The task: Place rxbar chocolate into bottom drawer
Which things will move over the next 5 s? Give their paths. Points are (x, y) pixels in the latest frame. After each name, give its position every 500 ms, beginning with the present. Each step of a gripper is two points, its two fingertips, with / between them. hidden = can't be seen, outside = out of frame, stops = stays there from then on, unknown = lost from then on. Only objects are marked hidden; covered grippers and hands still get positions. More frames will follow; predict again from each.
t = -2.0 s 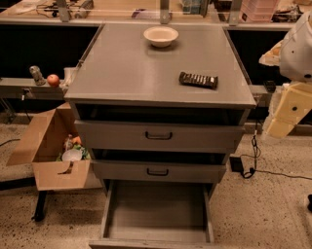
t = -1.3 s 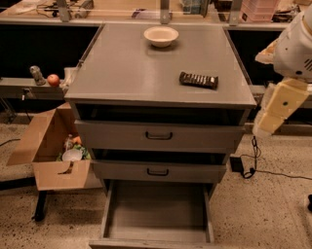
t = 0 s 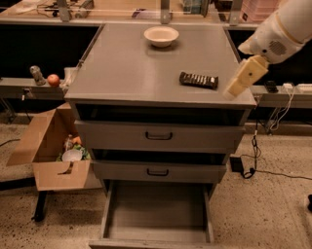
black chocolate rxbar: (199, 81) (199, 81) (199, 81) (199, 81) (199, 81) (199, 81) (199, 81) (198, 81) (196, 81) (194, 70) (192, 72)
yellow two-finger gripper: (227, 96)/(239, 48) (213, 93)/(226, 52) (199, 91)/(213, 56) (196, 93)/(211, 61) (195, 92)/(214, 62) (194, 92)/(213, 64) (193, 91)/(212, 67) (192, 89)/(206, 70) (194, 83)/(200, 74) (193, 74)/(198, 61) (191, 78)/(195, 62)

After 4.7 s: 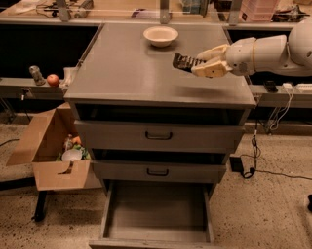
black chocolate rxbar: (194, 66) (191, 76) (188, 98) (185, 117) (183, 120) (186, 147) (189, 175) (189, 196) (188, 199) (176, 210) (167, 217)
yellow two-finger gripper: (193, 71)/(197, 57) (191, 81)/(193, 65) (189, 104)/(188, 87) (188, 125)/(184, 107) (186, 127)/(182, 109) (188, 155)/(186, 137) (189, 183)/(189, 165) (189, 205)/(190, 186) (187, 207)/(189, 189) (174, 217)/(177, 201) (165, 224)/(169, 209)

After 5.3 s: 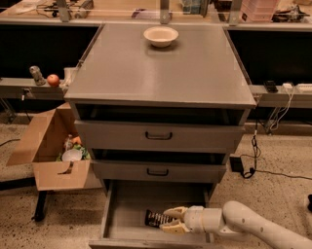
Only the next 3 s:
black chocolate rxbar: (163, 221) (171, 217) (174, 214) (174, 210) (172, 205) (170, 205) (175, 211)
yellow two-finger gripper: (161, 227)/(164, 213) (168, 222)/(173, 211) (171, 219)/(177, 209) (172, 215)/(178, 205) (170, 209)/(175, 200) (167, 209)/(175, 197) (165, 213)/(181, 192)

